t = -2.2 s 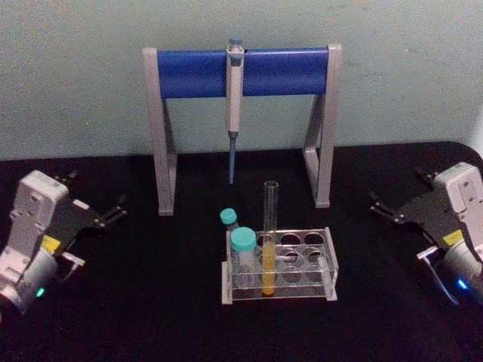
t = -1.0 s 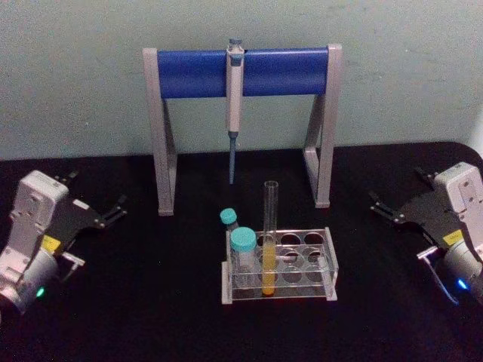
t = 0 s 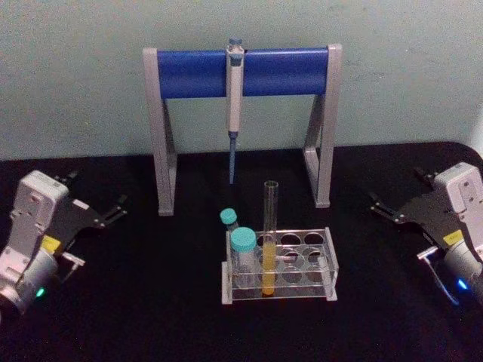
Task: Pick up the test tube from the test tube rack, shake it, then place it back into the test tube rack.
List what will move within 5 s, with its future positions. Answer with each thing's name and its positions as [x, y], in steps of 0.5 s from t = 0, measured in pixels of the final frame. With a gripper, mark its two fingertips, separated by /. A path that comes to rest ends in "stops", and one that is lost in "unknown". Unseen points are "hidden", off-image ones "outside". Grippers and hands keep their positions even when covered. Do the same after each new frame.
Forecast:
robot's right gripper: [375, 194]/[418, 170] [363, 208]/[406, 183] [315, 227]/[353, 201] [277, 228]/[310, 202] [259, 221]/[291, 196] [253, 218]/[285, 194] [252, 218]/[284, 193] [256, 213]/[280, 195] [265, 208]/[273, 201] [265, 208]/[273, 201] [261, 205]/[269, 198]

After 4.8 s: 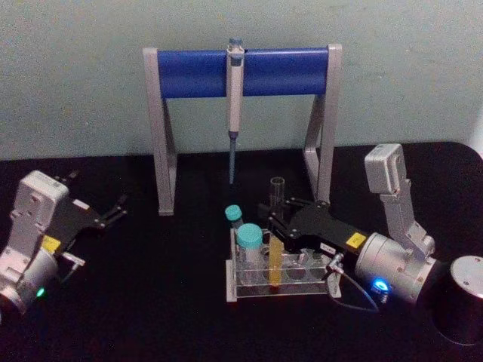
glass test tube with orange liquid: [276, 232] [272, 232] [271, 225] [272, 194] [283, 153] [288, 140] [283, 146] [277, 152] [282, 154] [301, 149] [311, 171]
robot's right gripper: [263, 205]/[271, 198] [259, 207]/[266, 199] [257, 201]/[264, 192] [257, 170]/[265, 161] [270, 124]/[279, 116] [280, 112]/[289, 105] [298, 127]/[307, 120] [264, 145]/[273, 138] [275, 122]/[284, 115] [292, 122]/[302, 116] [299, 144]/[309, 137]

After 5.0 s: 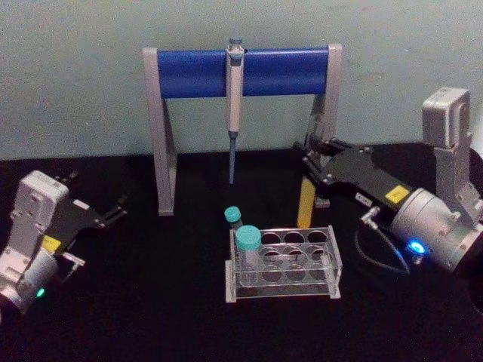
glass test tube with orange liquid: [311, 171] [274, 165] [291, 167] [307, 168] [313, 171] [286, 169] [288, 153] [293, 154] [290, 169] [285, 201] [282, 214]
robot's right gripper: [299, 144]/[309, 137] [263, 137]/[272, 130] [277, 121]/[287, 115] [300, 121]/[309, 115] [304, 147]/[314, 141] [268, 139]/[278, 132] [281, 125]/[290, 119] [284, 124]/[293, 118] [280, 142]/[289, 135] [272, 173]/[280, 164] [269, 188]/[277, 180]

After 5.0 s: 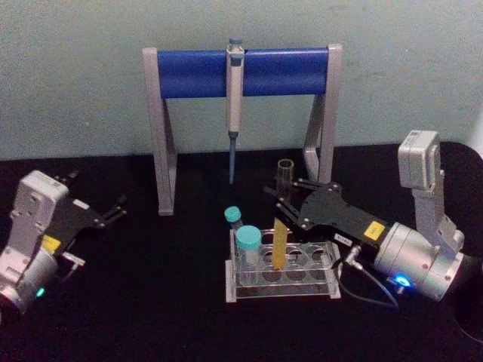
glass test tube with orange liquid: [282, 214] [278, 212] [276, 223] [276, 235] [275, 241] [273, 240] stops
robot's right gripper: [269, 188]/[277, 180] [266, 187]/[274, 179] [264, 198]/[272, 190] [264, 210]/[272, 203] [263, 217]/[271, 210] [261, 218]/[272, 207] [253, 225]/[279, 200] [251, 226]/[282, 196] [280, 158]/[320, 125] [358, 166]/[409, 152] [356, 212]/[403, 202]

